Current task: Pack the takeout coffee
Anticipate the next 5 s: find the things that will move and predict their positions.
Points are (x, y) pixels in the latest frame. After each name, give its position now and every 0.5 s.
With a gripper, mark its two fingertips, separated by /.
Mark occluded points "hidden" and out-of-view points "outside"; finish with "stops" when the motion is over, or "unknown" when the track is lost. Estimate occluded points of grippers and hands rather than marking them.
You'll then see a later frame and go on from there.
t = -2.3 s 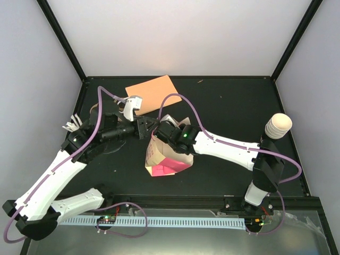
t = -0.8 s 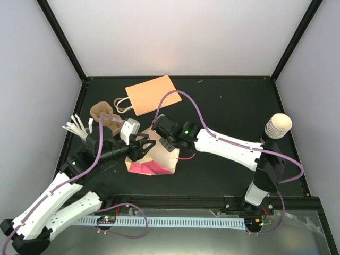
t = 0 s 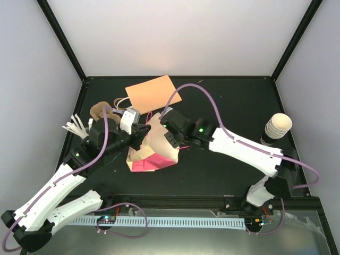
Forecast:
tan and pink Cakes paper bag: (153, 145) (155, 144) (155, 144) (155, 144) (166, 142) (178, 139) (190, 136) stops
left gripper: (151, 125)/(151, 127) (149, 123)/(149, 125) (148, 122)/(148, 124) (148, 122)/(148, 124) (154, 121)/(157, 126) (160, 120)/(167, 128) (166, 119)/(177, 131) (171, 116)/(181, 127) (177, 117)/(186, 127) (183, 119)/(191, 128) (186, 123)/(190, 128)
right gripper: (165, 141)/(168, 146) (191, 125)/(193, 130) (188, 126)/(189, 129) (188, 126)/(189, 128) (190, 121)/(191, 123) (192, 116)/(193, 118) (194, 111)/(194, 113) (193, 112)/(193, 114) (192, 112)/(192, 114) (191, 113)/(191, 115) (193, 113)/(193, 117)

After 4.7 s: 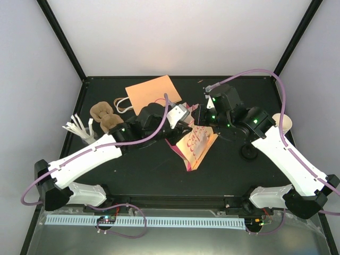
tan and pink Cakes paper bag: (191, 136) (193, 138) (185, 138) (184, 140) (183, 141) (183, 141) (184, 141) (182, 142) (180, 142) (177, 143) (176, 145)
left gripper: (185, 120)/(192, 129) (188, 125)/(188, 128) (182, 125)/(182, 127) (181, 127)/(181, 129) (180, 127)/(180, 130) (180, 127)/(180, 129) (180, 127)/(180, 129) (178, 127)/(178, 130) (169, 126)/(169, 128) (161, 126)/(161, 128) (156, 128)/(156, 131)
right gripper: (191, 113)/(191, 115) (194, 113)/(195, 118) (205, 128)/(208, 137) (203, 144)/(204, 148) (202, 149)/(202, 151) (201, 148)/(202, 150) (202, 148)/(202, 151) (203, 151)/(203, 153) stops

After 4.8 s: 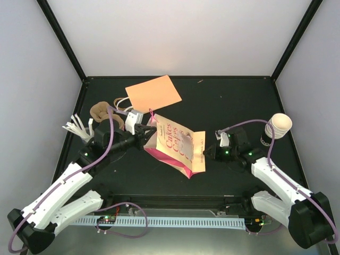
tan and pink Cakes paper bag: (175, 145) (176, 145) (170, 145) (162, 145) (164, 148) (168, 148) (173, 154) (176, 167) (174, 173) (177, 171) (179, 167)
left gripper: (157, 127)/(157, 130) (155, 130)/(155, 133) (157, 128)/(157, 131) (160, 126)/(160, 128) (162, 130)/(162, 132) (167, 133)/(167, 135) (172, 142)/(172, 144) (174, 151)/(174, 153) (175, 154)/(175, 156) (175, 157)/(175, 159) (172, 162)/(172, 164)
right gripper: (203, 152)/(203, 154) (205, 153)/(205, 155) (204, 152)/(205, 155) (201, 147)/(202, 151) (195, 128)/(196, 131) (198, 114)/(201, 119) (184, 121)/(188, 126) (178, 139)/(182, 143) (180, 154)/(183, 157) (178, 151)/(182, 154) (179, 145)/(181, 148)

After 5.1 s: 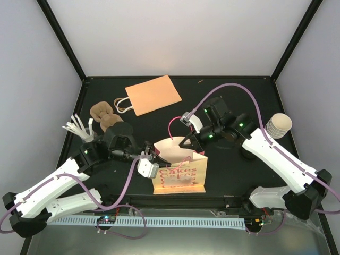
tan and pink Cakes paper bag: (180, 166) (184, 167) (183, 158) (180, 154) (172, 158) (170, 159) (170, 159) (170, 161) (169, 161) (167, 160) (160, 149)
left gripper: (171, 164)/(171, 166) (174, 160)/(173, 163) (176, 147)/(176, 149) (175, 143)/(174, 145) (168, 138)/(168, 162) (149, 133)/(155, 163) (156, 133)/(151, 143) (160, 139)/(149, 147) (159, 142)/(146, 148) (153, 142)/(142, 147) (144, 136)/(138, 138)
right gripper: (179, 145)/(181, 147) (174, 155)/(177, 157) (185, 145)/(188, 149) (187, 141)/(190, 145) (182, 147)/(185, 151) (180, 149)/(183, 153) (179, 152)/(182, 156) (177, 155)/(180, 158) stops

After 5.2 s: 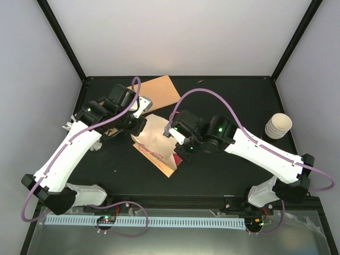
tan and pink Cakes paper bag: (158, 145) (155, 131) (160, 132) (162, 135) (164, 135) (167, 135) (167, 137) (168, 136) (171, 135) (172, 138) (172, 140)
left gripper: (140, 133)/(137, 135) (139, 122)/(137, 126) (144, 118)/(142, 123) (148, 121)/(146, 125) (150, 120)/(149, 123) (152, 120)/(151, 122) (152, 120)/(152, 122) (154, 118)/(153, 120) (156, 122)/(156, 124) (157, 122)/(157, 124) (161, 119)/(160, 122)
right gripper: (176, 153)/(179, 157) (176, 150)/(180, 155) (180, 136)/(183, 145) (171, 134)/(175, 143) (156, 138)/(160, 145) (159, 141)/(163, 147) (165, 147)/(169, 153) (169, 151)/(174, 156) (167, 142)/(172, 148) (165, 143)/(169, 149) (163, 145)/(168, 152)

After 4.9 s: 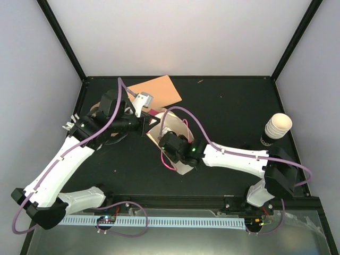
tan and pink Cakes paper bag: (172, 141) (172, 139) (177, 144) (181, 141) (185, 134) (189, 127) (192, 124) (194, 121) (195, 120) (197, 119) (198, 119)
left gripper: (160, 120)/(160, 122) (163, 119)/(162, 122) (168, 124)/(167, 126) (168, 128)/(168, 130) (165, 131)/(165, 133) (162, 134)/(162, 136) (167, 130)/(167, 132) (169, 127)/(169, 129) (173, 125)/(172, 127) (176, 122)/(175, 124) (179, 122)/(178, 124)
right gripper: (163, 146)/(168, 152) (162, 143)/(167, 149) (170, 143)/(174, 150) (176, 139)/(179, 147) (181, 132)/(184, 139) (186, 125)/(189, 132) (190, 121)/(192, 128) (192, 118)/(195, 125) (194, 116)/(196, 123) (196, 115)/(198, 122) (197, 114)/(199, 121)

